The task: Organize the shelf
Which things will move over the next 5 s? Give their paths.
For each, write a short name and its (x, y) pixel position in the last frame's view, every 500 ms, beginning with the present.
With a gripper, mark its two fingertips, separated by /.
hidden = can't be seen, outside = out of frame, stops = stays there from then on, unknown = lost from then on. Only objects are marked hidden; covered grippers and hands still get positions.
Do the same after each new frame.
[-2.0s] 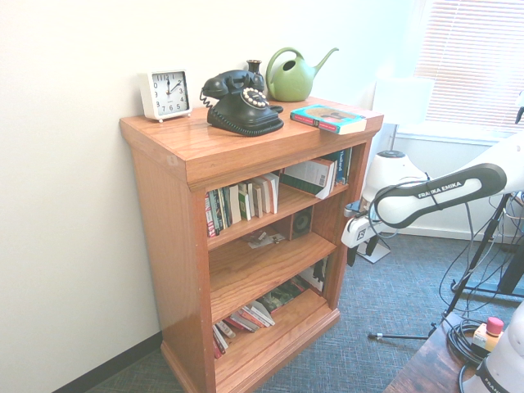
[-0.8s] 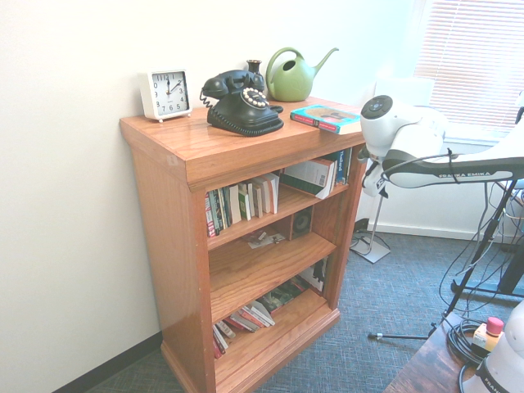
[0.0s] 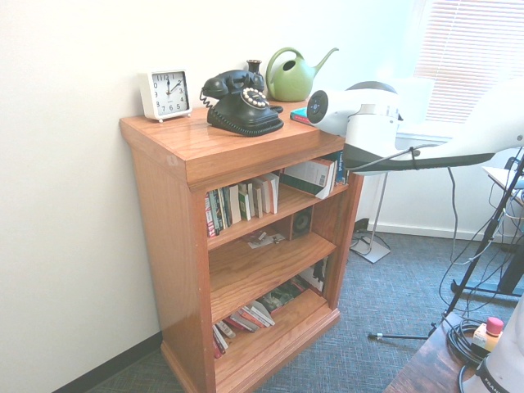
teal and red paperback book: (328, 120) hidden (328, 120) (328, 120) (328, 120) (328, 120) (329, 118) (335, 112) (345, 105) (355, 106) (363, 145)
gripper: (382, 148)/(392, 120) (376, 142)/(385, 110) (369, 138)/(377, 106) (360, 138)/(368, 107) (355, 136)/(362, 105) (353, 135)/(361, 108) (355, 130)/(361, 113) (358, 121)/(363, 111) (359, 111)/(365, 103) (362, 111)/(368, 105) (371, 151)/(376, 145)

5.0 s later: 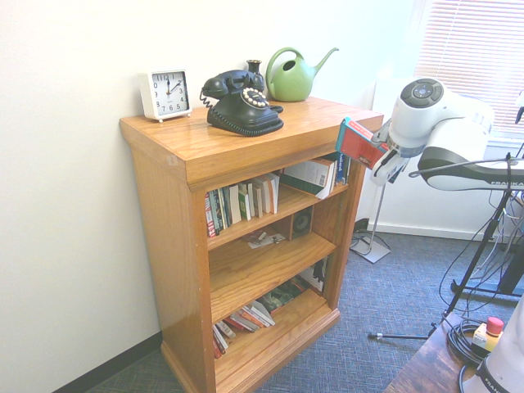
teal and red paperback book: (363, 145) (352, 174) (334, 189) (322, 194) (305, 195) (305, 193) (298, 194) (291, 192) (287, 191) (285, 193) (282, 195)
gripper: (371, 151)/(376, 145) (359, 181)/(364, 175) (341, 196)/(347, 190) (328, 200)/(334, 194) (312, 199)/(318, 194) (310, 193)/(316, 188) (301, 193)/(308, 189) (292, 192)/(299, 188) (288, 190)/(297, 185) (289, 191)/(302, 185) (292, 194)/(309, 185)

